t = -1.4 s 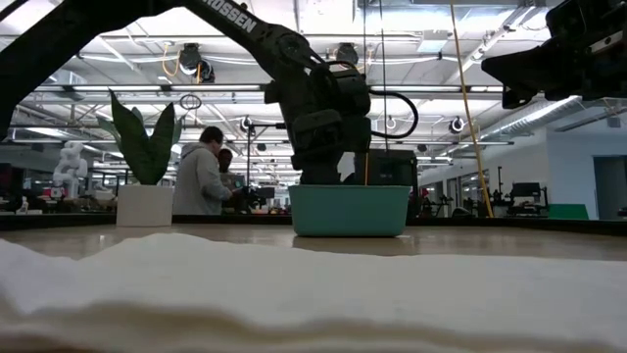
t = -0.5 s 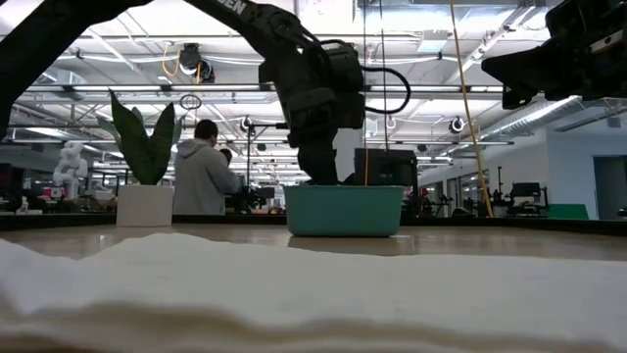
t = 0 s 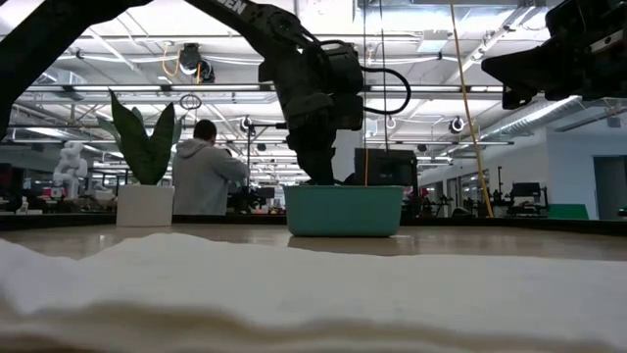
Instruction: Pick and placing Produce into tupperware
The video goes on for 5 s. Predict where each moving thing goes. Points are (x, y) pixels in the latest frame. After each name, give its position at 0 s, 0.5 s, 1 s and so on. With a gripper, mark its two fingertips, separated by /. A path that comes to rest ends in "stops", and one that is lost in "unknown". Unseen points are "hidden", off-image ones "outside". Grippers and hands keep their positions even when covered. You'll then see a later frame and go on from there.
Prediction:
robot's left gripper: (333, 196)/(332, 191) (333, 194)/(333, 193) (334, 195)/(334, 192) (314, 111)/(313, 108) (262, 14)/(260, 11) outside outside outside outside (166, 25)/(161, 19) (168, 70)/(163, 66)
robot's right gripper: (481, 73)/(481, 73) (481, 73)/(481, 73) (481, 73)/(481, 73) (481, 71)/(481, 71) (481, 71)/(481, 71) (481, 72)/(481, 72) (480, 74)/(480, 74) (480, 75)/(480, 75) (480, 79)/(480, 79) (480, 74)/(480, 74) (477, 60)/(477, 60)

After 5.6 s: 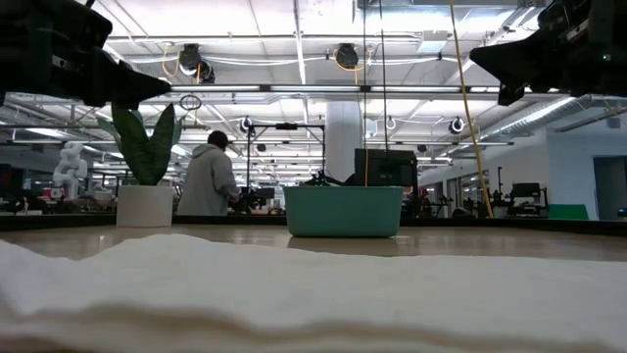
robot's left gripper: (170, 89)/(165, 87) (166, 87)/(161, 85) (154, 93)/(149, 91) (149, 105)/(143, 103) (150, 97)/(144, 94) (150, 98)/(144, 95) (148, 82)/(141, 79) (147, 87)/(140, 83) (149, 91)/(143, 86) stops
robot's right gripper: (469, 62)/(469, 62) (477, 45)/(477, 45) (475, 71)/(475, 71) (476, 84)/(476, 84) (477, 86)/(477, 86) (477, 86)/(477, 86) (478, 80)/(478, 80) (481, 76)/(481, 76) stops

